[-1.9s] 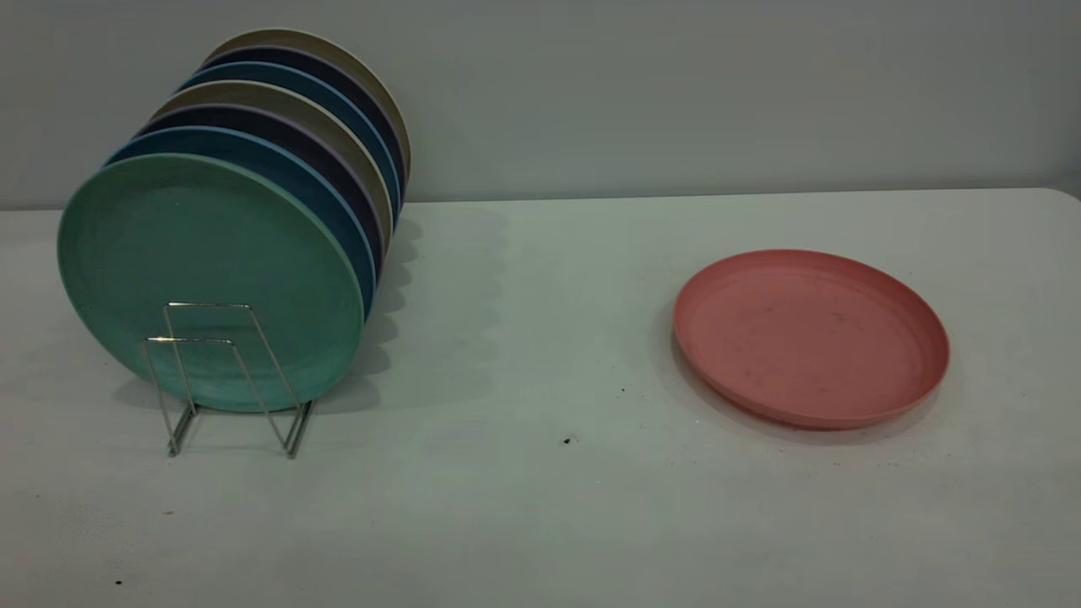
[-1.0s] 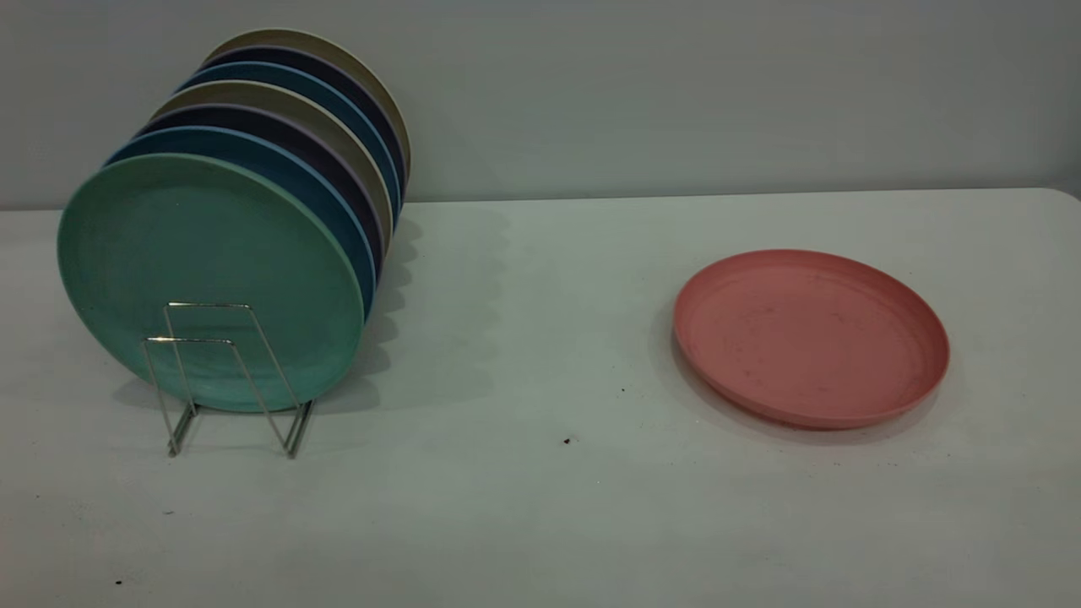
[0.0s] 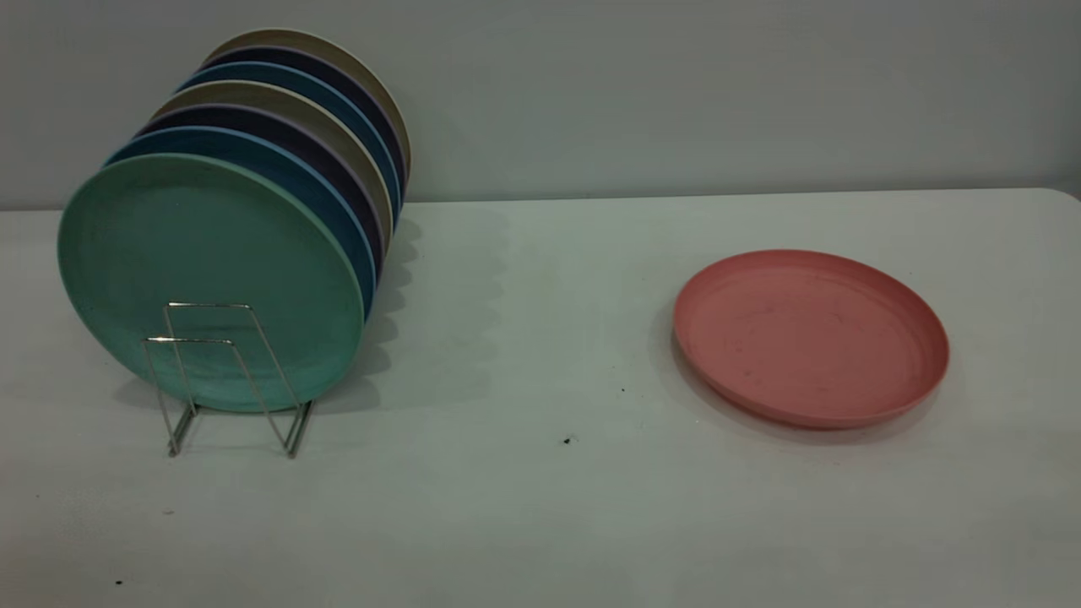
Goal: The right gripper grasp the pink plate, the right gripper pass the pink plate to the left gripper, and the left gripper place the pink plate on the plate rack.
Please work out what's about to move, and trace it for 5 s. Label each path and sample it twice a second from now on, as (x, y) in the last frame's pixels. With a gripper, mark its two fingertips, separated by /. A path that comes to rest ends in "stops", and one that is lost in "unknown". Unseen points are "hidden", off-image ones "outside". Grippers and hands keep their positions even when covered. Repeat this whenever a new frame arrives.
pink plate: (811, 338) (811, 338) (811, 338) (811, 338) (811, 338) (809, 338) (738, 293) (718, 258) (687, 269) (659, 256) (467, 199)
robot's left gripper: outside outside (66, 44)/(136, 33) (360, 111)/(414, 100) (521, 248)/(580, 249) (529, 251)/(589, 252) (527, 246)/(587, 246) (533, 231)/(597, 221) (546, 234)/(600, 221) (558, 223)/(567, 221) (438, 112)/(442, 113)
robot's right gripper: outside outside (999, 242)/(1078, 245) (939, 257)/(994, 279) (923, 319)/(968, 343) (904, 351)/(931, 370) (848, 310)/(849, 311) (823, 278)/(824, 279) (780, 285)/(781, 286) (778, 275)/(781, 281) (896, 17)/(912, 67)

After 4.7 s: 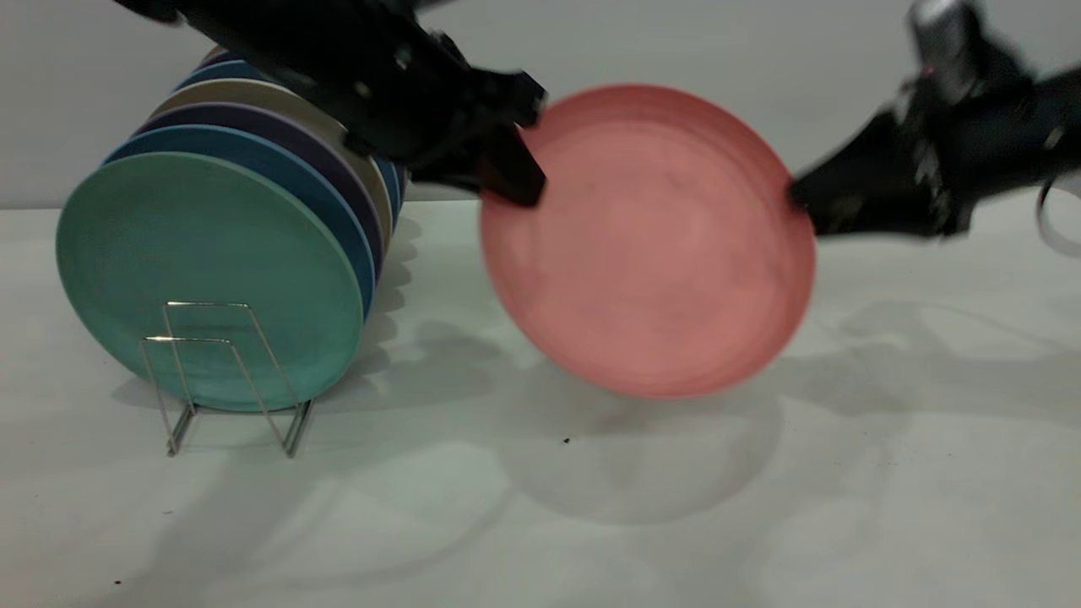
pink plate: (647, 240) (326, 166) (142, 138) (126, 166) (135, 182) (145, 173) (154, 180) (160, 203) (167, 226) (173, 290) (178, 320)
robot's left gripper: (532, 194)/(537, 194) (273, 9)/(275, 13) outside (123, 11)/(120, 17) (131, 13)/(129, 20) (142, 20)/(140, 27) (142, 53)/(141, 60) (145, 50)/(138, 80) (142, 36)/(140, 86) (71, 44)/(67, 94) (60, 44)/(56, 94)
robot's right gripper: (793, 192)/(806, 220) outside/(956, 28) outside/(952, 30) outside/(953, 35) outside/(953, 40) outside/(954, 44) outside/(955, 47) (940, 2)/(955, 48) (940, 2)/(955, 48) (940, 2)/(955, 48) outside/(955, 42)

